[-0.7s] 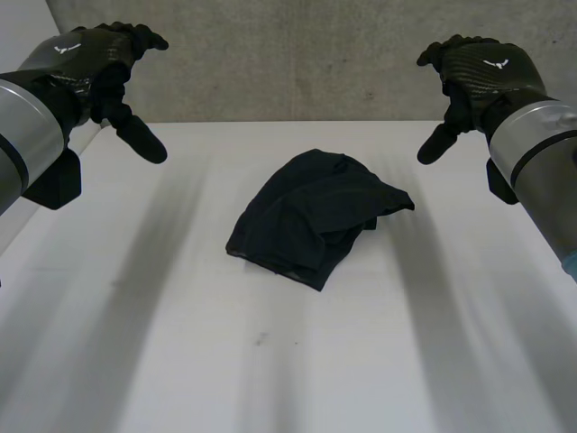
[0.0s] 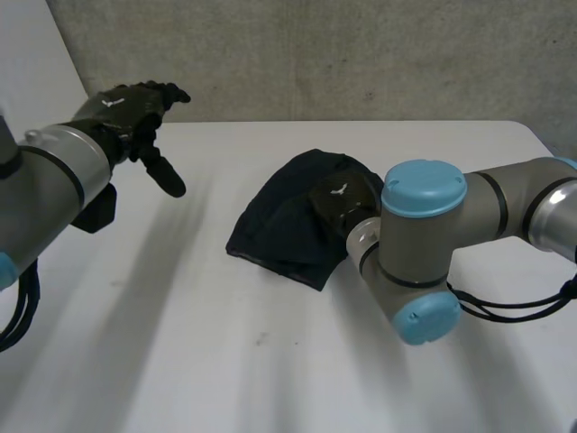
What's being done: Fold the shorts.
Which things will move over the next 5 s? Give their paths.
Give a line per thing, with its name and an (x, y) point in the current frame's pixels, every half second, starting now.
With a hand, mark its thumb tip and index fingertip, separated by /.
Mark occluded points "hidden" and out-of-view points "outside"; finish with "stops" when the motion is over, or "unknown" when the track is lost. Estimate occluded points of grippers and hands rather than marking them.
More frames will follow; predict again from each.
dark shorts: (308, 217) (270, 203) (233, 188) (270, 195) (298, 279) (296, 295) (298, 280) (298, 212) (296, 171) (297, 228) (291, 239)
left robot hand: (179, 191)/(188, 99) (157, 158)/(160, 103) (135, 124)/(133, 106) (310, 168)/(322, 146) (283, 232)/(307, 183) (243, 321)/(258, 286) (226, 350)/(231, 329) (222, 303)/(225, 281) outside (213, 109)/(216, 49) (215, 283)/(224, 208)
right robot hand: (328, 237)/(313, 198) (352, 231)/(330, 166) (375, 225)/(346, 134) (405, 235)/(382, 149) (421, 291)/(386, 212) (428, 310)/(400, 260) (433, 293)/(417, 266) (436, 262)/(424, 236) outside (406, 146)/(392, 94) (415, 262)/(382, 202)

